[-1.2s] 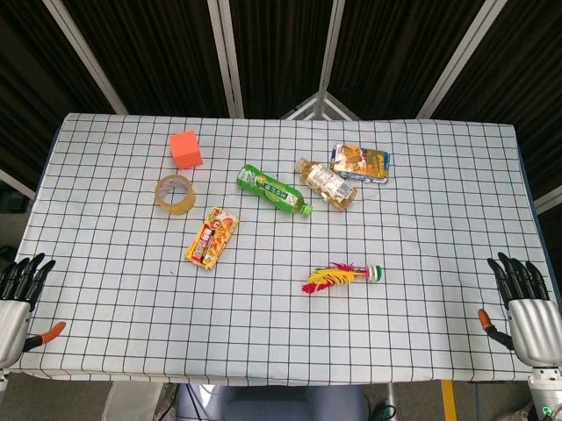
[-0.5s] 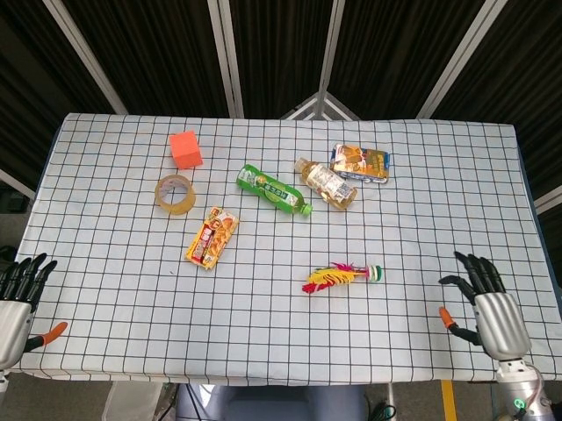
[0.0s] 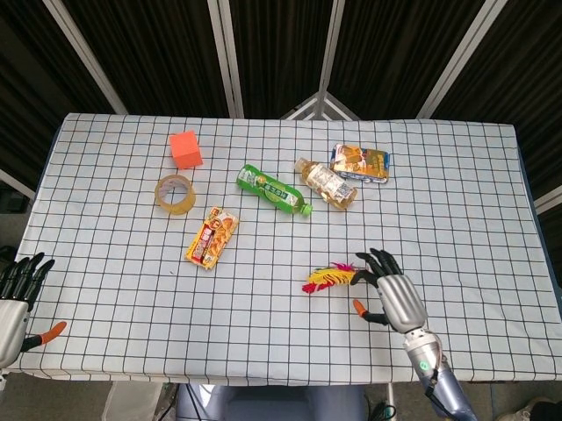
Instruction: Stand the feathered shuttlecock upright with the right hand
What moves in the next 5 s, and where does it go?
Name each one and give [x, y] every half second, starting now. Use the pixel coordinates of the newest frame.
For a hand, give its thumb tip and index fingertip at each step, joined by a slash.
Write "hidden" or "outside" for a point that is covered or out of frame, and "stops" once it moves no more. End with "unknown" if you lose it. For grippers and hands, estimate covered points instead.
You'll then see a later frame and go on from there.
feathered shuttlecock: [342, 277] [342, 277] [342, 277] [343, 279] [345, 282] [335, 277] [329, 264] [333, 255] [354, 250] [367, 250] [376, 248]
right robot hand: [355, 300]/[351, 283] [313, 296]/[313, 285] [308, 288]/[307, 276] [311, 285]/[309, 277] [315, 280]/[313, 278] [310, 264]/[308, 262] [326, 246]/[325, 245] [345, 235]/[343, 233] [365, 232]/[364, 230] [383, 233]/[382, 225] [398, 236]/[397, 213]

